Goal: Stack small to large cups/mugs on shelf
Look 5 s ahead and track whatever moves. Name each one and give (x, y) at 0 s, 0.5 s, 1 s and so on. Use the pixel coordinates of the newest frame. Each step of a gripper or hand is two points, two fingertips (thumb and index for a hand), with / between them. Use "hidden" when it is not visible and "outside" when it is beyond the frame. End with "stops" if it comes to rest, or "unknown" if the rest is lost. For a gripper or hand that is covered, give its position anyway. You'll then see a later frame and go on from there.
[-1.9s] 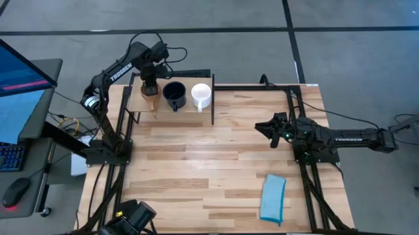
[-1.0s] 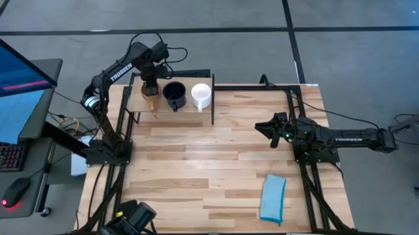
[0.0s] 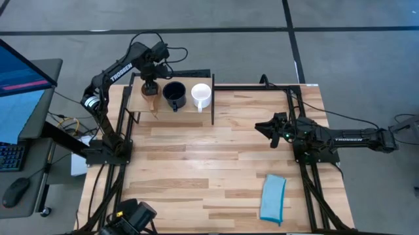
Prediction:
robot's left gripper: (149, 80)/(151, 88) (149, 81)/(150, 89) (150, 76)/(152, 84) (152, 67)/(155, 75) (146, 70)/(147, 80) (144, 87)/(145, 97) (147, 103)/(148, 111) (144, 105)/(147, 112) (144, 104)/(147, 110) (150, 105)/(153, 111) (157, 114)/(160, 120)

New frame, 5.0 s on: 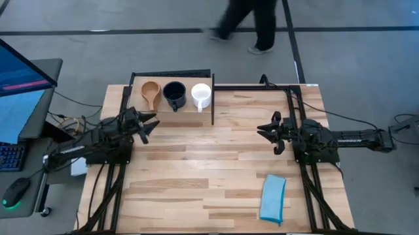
robot's left gripper: (157, 114)/(160, 120) (157, 116)/(160, 122) (161, 120)/(163, 127) stops
robot's right gripper: (257, 132)/(257, 128) (257, 132)/(257, 128) (257, 134)/(257, 130) (256, 136)/(256, 131) (256, 143)/(256, 139) (255, 143)/(256, 139) (255, 143)/(256, 139) (256, 142)/(256, 138) (259, 132)/(259, 128) (260, 128)/(261, 124) (260, 128)/(261, 124)

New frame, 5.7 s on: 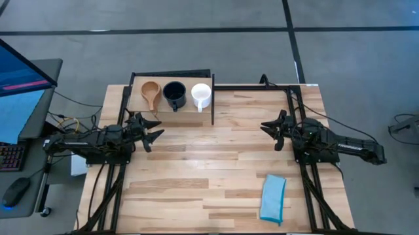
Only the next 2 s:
human hand: outside (1, 191)/(13, 181) (1, 194)/(14, 183) (1, 198)/(12, 187) (0, 199)/(10, 189)

